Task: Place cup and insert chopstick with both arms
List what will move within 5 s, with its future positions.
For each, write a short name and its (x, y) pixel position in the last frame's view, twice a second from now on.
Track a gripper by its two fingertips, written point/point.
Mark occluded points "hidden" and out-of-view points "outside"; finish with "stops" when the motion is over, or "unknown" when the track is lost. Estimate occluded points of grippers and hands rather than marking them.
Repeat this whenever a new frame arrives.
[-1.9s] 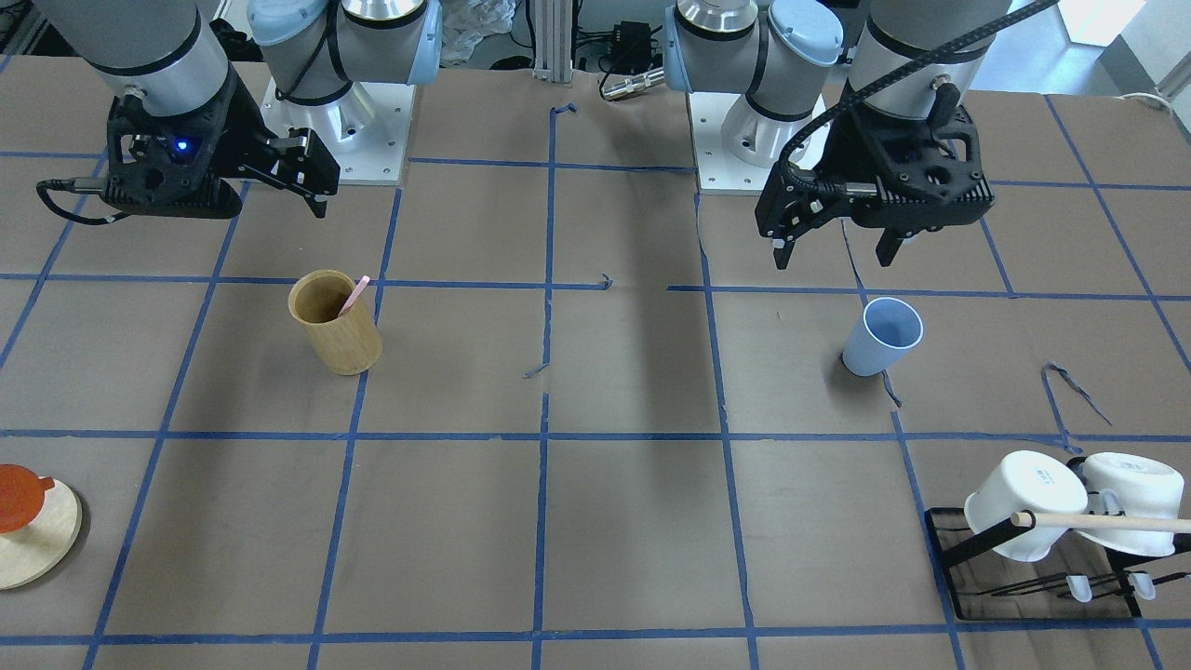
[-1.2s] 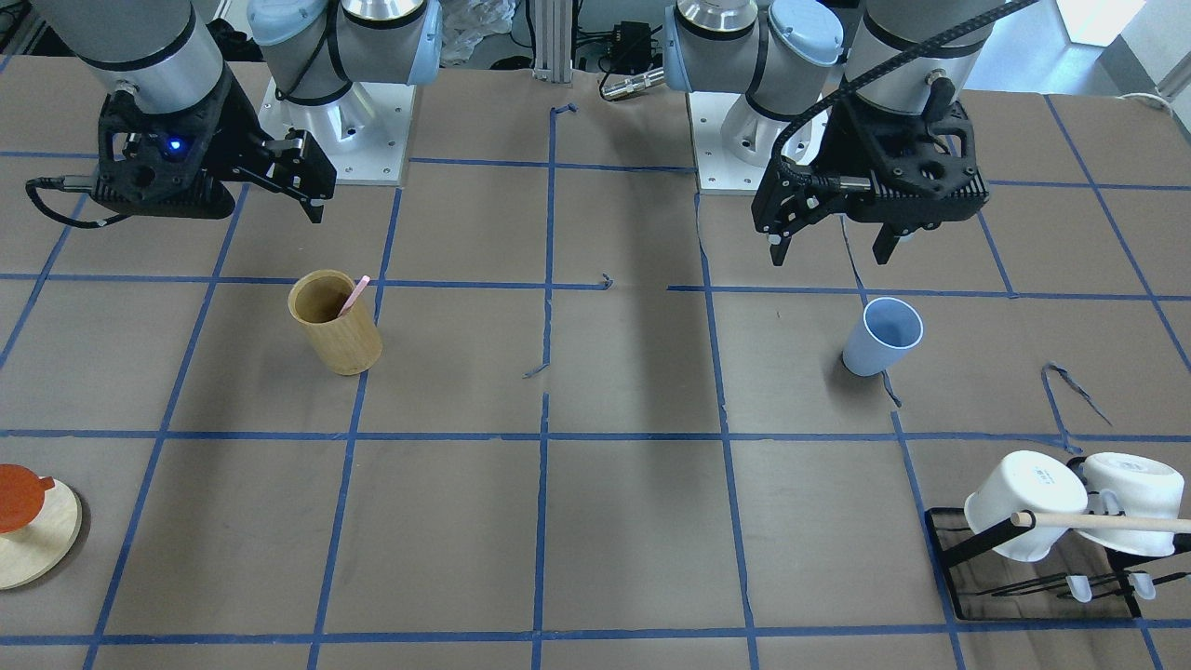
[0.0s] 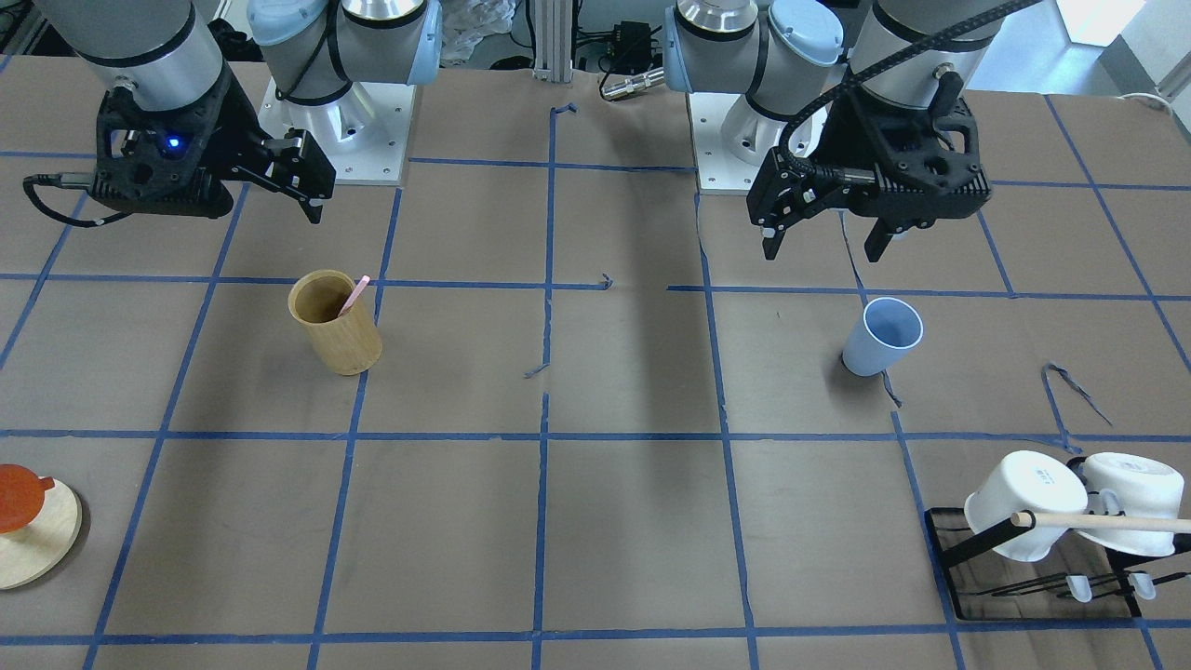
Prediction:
light blue cup: (882, 337) (882, 337) (882, 337) (882, 337) (882, 337) (882, 337) (882, 337) (860, 333) (786, 320) (712, 307) (638, 302)
robot's left gripper: (864, 255)/(771, 254) (866, 255)/(773, 254) (867, 252)/(775, 251) (947, 293)/(864, 285) (977, 316)/(908, 305) (960, 327)/(895, 317) (950, 331)/(891, 323) (921, 332)/(886, 327) (897, 329)/(894, 328) (799, 299)/(796, 298) (652, 290)/(649, 290)
robot's right gripper: (313, 217)/(221, 212) (313, 218)/(220, 212) (313, 218)/(221, 213) (320, 219)/(228, 214) (328, 231)/(241, 225) (351, 293)/(279, 266) (333, 354)/(291, 303) (346, 351)/(321, 291) (367, 342)/(347, 282) (381, 314)/(366, 273) (381, 299)/(375, 281)

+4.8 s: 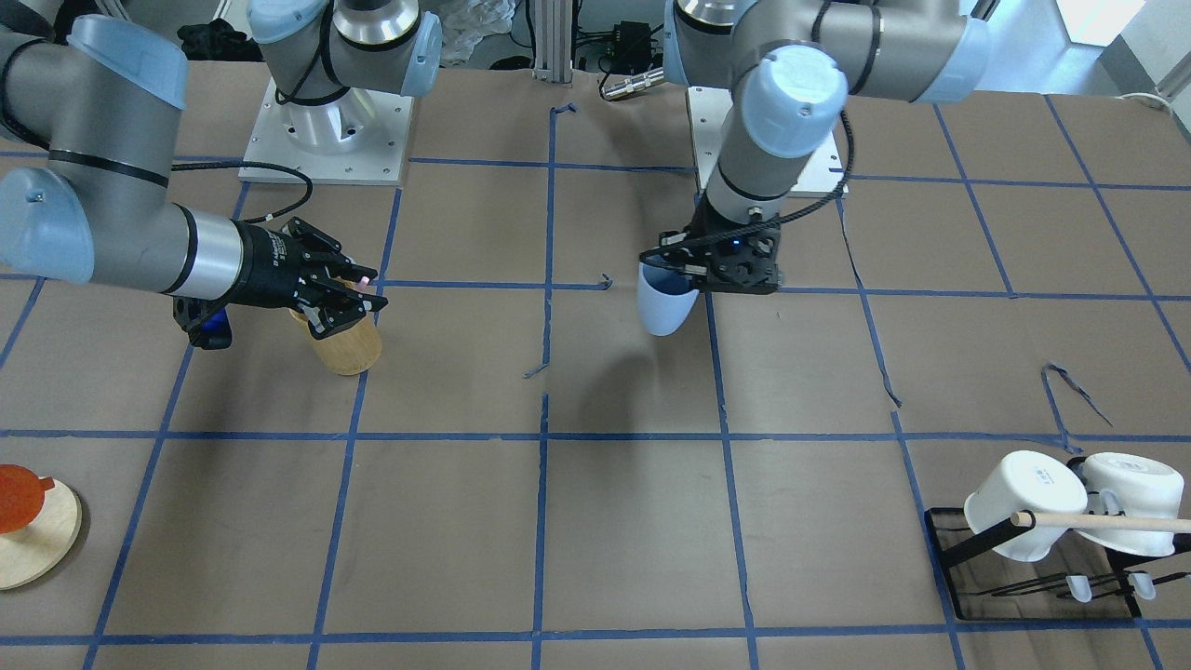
light blue cup: (666, 300) (595, 306) (559, 311) (554, 315) stops
pink chopstick: (348, 305) (340, 314) (329, 309) (316, 290) (307, 267) (333, 250) (380, 236) (427, 222) (475, 234) (523, 247) (538, 256)
tan wooden cup: (335, 322) (325, 340) stops
robot's left gripper: (702, 287)/(699, 287) (605, 295)/(602, 295) (588, 296)/(584, 296) (584, 300)/(581, 300) (577, 303)/(574, 303) (584, 306)/(553, 306) (670, 299)/(602, 295) (805, 284)/(723, 277) (863, 254)/(774, 250) (876, 249)/(786, 246) (878, 246)/(787, 242)
robot's right gripper: (382, 306)/(370, 274) (380, 293)/(378, 289) (372, 279)/(371, 275) (359, 249)/(358, 245) (348, 223)/(347, 219) (352, 207)/(351, 202) (382, 187)/(382, 182) (459, 174)/(458, 169) (522, 190)/(521, 186) (558, 200)/(557, 196) (562, 205)/(560, 201)

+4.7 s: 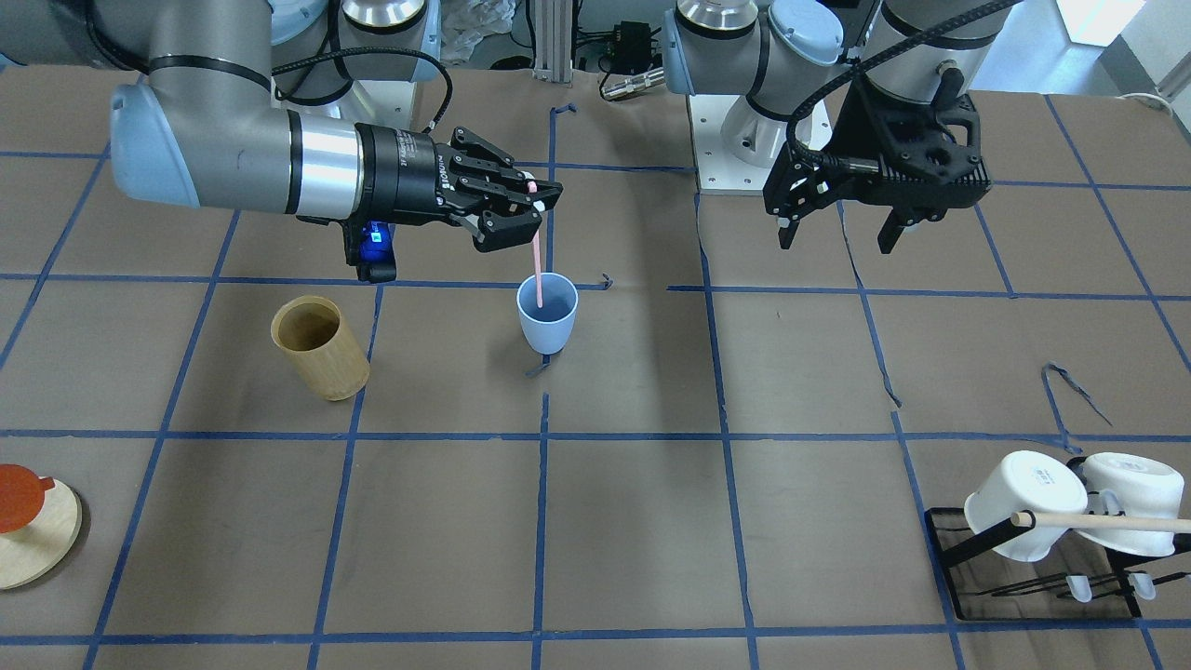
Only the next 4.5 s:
pink chopstick: (538, 251) (537, 259) (529, 276) (522, 294) (515, 307) stops
robot's right gripper: (561, 201)/(559, 197) (561, 208)/(560, 204) (562, 212)/(560, 208) (564, 213)/(561, 205) (556, 240)/(532, 184) (469, 260)/(435, 201) (360, 221)/(283, 191) (304, 198)/(202, 185) (324, 195)/(222, 192) (329, 203)/(230, 201)

